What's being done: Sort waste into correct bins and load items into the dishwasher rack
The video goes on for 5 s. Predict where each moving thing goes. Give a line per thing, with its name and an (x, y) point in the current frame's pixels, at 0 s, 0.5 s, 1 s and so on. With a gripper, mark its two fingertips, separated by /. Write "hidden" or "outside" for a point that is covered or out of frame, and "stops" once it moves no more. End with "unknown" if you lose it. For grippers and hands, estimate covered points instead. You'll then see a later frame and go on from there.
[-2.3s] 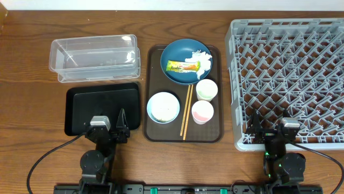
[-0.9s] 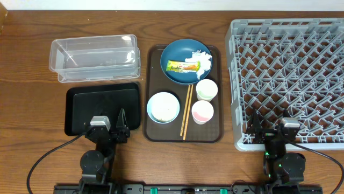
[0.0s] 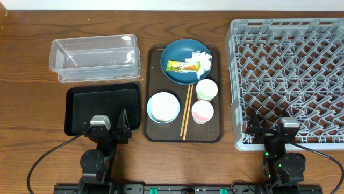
crumpled white napkin: (200, 62) (200, 62) (200, 62) (200, 62) (200, 62) (200, 62) (200, 62) (200, 62) (201, 63) (199, 59) (189, 53)
robot's left gripper: (106, 111)/(125, 111) (112, 110)/(130, 110) (111, 116)/(130, 114) (112, 119)/(131, 117) (129, 67)/(148, 66) (181, 48)/(198, 52) (194, 46)/(210, 47) (196, 54)/(212, 56) (201, 59)/(204, 59) (200, 60)/(201, 60) (178, 42)/(178, 42)
robot's right gripper: (253, 109)/(281, 110) (254, 108)/(283, 110) (250, 105)/(280, 108) stops

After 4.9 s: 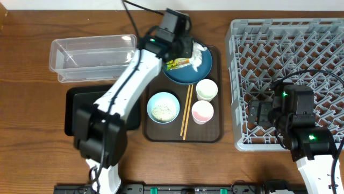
crumpled white napkin: (196, 54) (159, 45) (123, 41) (107, 53) (106, 58) stops
yellow snack wrapper: (181, 63) hidden (173, 58) (173, 58) (173, 58) (173, 58) (173, 58) (173, 58) (173, 57) (173, 55) (168, 53)
robot's left gripper: (185, 45)/(185, 45) (145, 27)/(145, 27) (110, 28)/(111, 28) (101, 37)/(111, 34) (137, 36)/(153, 36) (152, 55)/(167, 56) (153, 59)/(168, 61) (156, 59)/(169, 61) (160, 60)/(165, 60) (162, 61)/(163, 61) (161, 52)/(162, 52)

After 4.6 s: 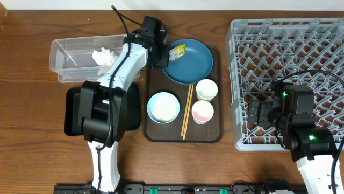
yellow snack wrapper: (173, 54) (167, 53) hidden hidden hidden hidden (105, 61) stops
robot's left gripper: (162, 60)/(163, 60) (161, 54)/(161, 54) (139, 40)/(139, 40) (96, 41)/(96, 41) (97, 53)/(99, 52) (106, 54)/(115, 53) (138, 72)/(152, 73) (165, 92)/(179, 92) (177, 104)/(184, 105) (179, 107)/(179, 107) (176, 106)/(176, 106)

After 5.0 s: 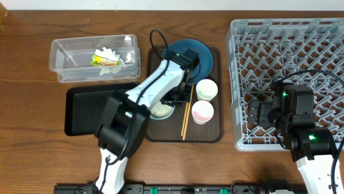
light blue bowl: (160, 104) (144, 103) (128, 102) (117, 102) (113, 101) (111, 95) (108, 90) (106, 89) (106, 89) (109, 89) (131, 91)
leftover rice: (161, 108) (144, 106) (128, 105) (115, 106) (107, 113) stops
robot's left gripper: (176, 106)/(176, 106) (157, 92)/(157, 92) (135, 91)/(135, 91) (124, 91)/(125, 91) (111, 93)/(111, 93) (108, 89)/(108, 88) (104, 83)/(103, 83) (101, 83)/(101, 82) (101, 83)/(101, 83) (102, 82)/(102, 82) (134, 88)/(134, 88)

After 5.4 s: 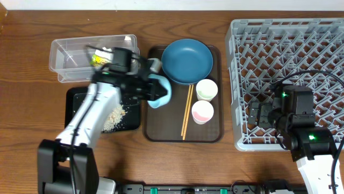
light blue bowl: (158, 91) (163, 97) stops
pink cup: (202, 112) (202, 112) (202, 112) (202, 112) (201, 113) (197, 115) (193, 92) (198, 84) (202, 88) stops
robot's left gripper: (168, 92)/(169, 92) (174, 100)/(175, 100) (170, 102)/(178, 104) (177, 96)/(188, 100) (192, 108)/(203, 114) (192, 115)/(193, 116) (181, 86)/(181, 86) (195, 86)/(196, 86) (198, 90)/(198, 90) stops
robot's right gripper: (249, 106)/(279, 108) (249, 106)/(279, 108) (249, 106)/(279, 108) (249, 106)/(279, 108) (249, 107)/(279, 108) (249, 107)/(279, 109) (244, 100)/(273, 100) (214, 114)/(228, 101) (210, 103)/(219, 84) (203, 106)/(207, 85) (202, 103)/(206, 86)

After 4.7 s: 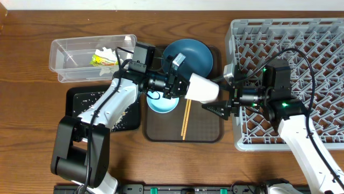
pink cup: (202, 89) (202, 89) (201, 89) (227, 80) (253, 72) (316, 74) (343, 102) (341, 110) (339, 115) stops
robot's left gripper: (198, 91)/(198, 91) (198, 92)/(198, 91) (198, 92)/(199, 90) (182, 92)/(187, 89) (142, 88)/(152, 87) (136, 89)/(147, 87) (136, 89)/(147, 87) (136, 89)/(147, 87) (136, 89)/(147, 87) (150, 72)/(161, 72) (187, 76)/(197, 79)
robot's right gripper: (202, 105)/(206, 85) (203, 102)/(206, 86) (203, 100)/(206, 86) (208, 94)/(216, 86) (251, 81)/(266, 80) (320, 81)/(338, 89) outside outside (335, 95)/outside (319, 71)/(340, 90) (272, 67)/(297, 75)

